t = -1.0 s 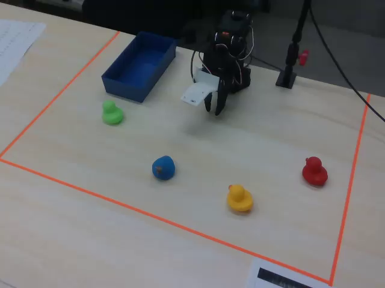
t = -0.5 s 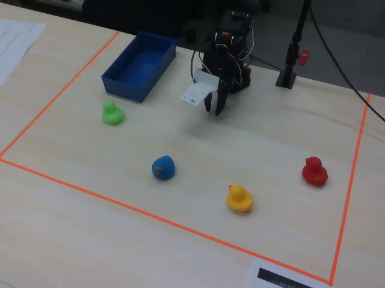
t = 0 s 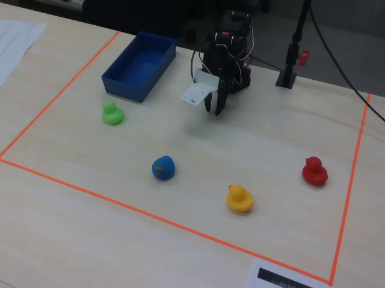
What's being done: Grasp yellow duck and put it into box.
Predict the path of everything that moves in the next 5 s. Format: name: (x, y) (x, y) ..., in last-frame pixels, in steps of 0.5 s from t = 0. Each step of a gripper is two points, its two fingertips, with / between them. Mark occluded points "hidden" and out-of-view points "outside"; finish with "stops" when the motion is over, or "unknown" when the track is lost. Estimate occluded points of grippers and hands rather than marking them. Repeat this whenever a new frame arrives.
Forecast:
yellow duck: (239, 199) (239, 199) (239, 199) (239, 199) (239, 199) (239, 199) (239, 199) (236, 196) (223, 166) (144, 65) (119, 33)
black robot gripper: (208, 111)/(217, 115) (208, 111)/(216, 115) (208, 111)/(215, 114) (214, 108)/(236, 109) (225, 117)/(263, 116) (230, 156)/(266, 161) (231, 183)/(266, 192) (223, 191)/(238, 199) (213, 160)/(221, 169) (139, 61)/(142, 65) (115, 30)/(115, 31)

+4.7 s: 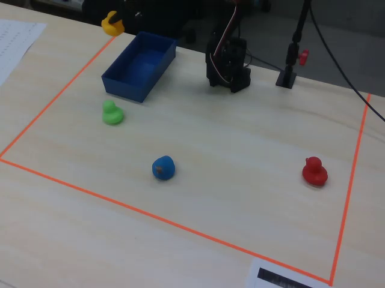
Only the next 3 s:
yellow duck: (113, 24) (122, 40) (132, 56) (137, 57) (141, 54) stops
black robot gripper: (110, 21)/(110, 23) (118, 35)/(117, 37) (125, 49)/(125, 50) (154, 75)/(155, 76) (188, 103)/(192, 104) (203, 112)/(206, 113) (205, 110)/(209, 112)

